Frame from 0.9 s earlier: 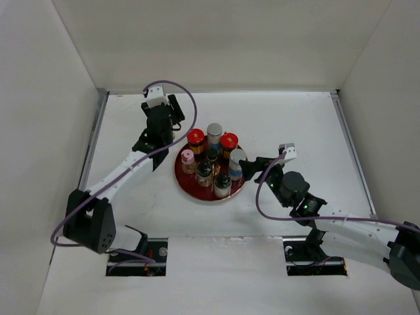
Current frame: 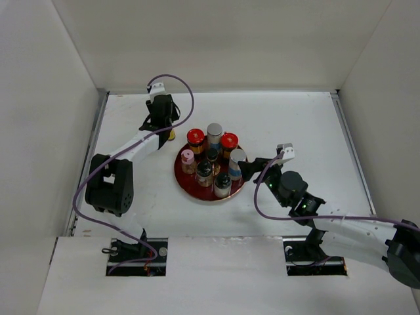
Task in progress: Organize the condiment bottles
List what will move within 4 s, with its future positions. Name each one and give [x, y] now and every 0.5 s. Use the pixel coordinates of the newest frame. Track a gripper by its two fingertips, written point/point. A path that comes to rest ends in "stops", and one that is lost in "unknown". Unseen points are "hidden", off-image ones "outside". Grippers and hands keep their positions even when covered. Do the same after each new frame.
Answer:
small yellow-label bottle: [170, 130] [169, 133] hidden [175, 168] [190, 174] stops
robot's left gripper: [162, 113]/[171, 111] [162, 116]/[168, 114] [158, 127]/[166, 125] [166, 154]/[174, 153] [183, 159]/[191, 159] [178, 161]/[199, 160] [167, 153]/[192, 149] [154, 161]/[176, 153] [143, 165]/[164, 153]
robot's right gripper: [239, 161]/[255, 158] [239, 161]/[255, 158] [239, 161]/[255, 158] [239, 161]/[255, 158] [239, 161]/[255, 158] [240, 160]/[256, 158] [244, 156]/[264, 154] [253, 157]/[275, 158] [265, 158]/[286, 161]

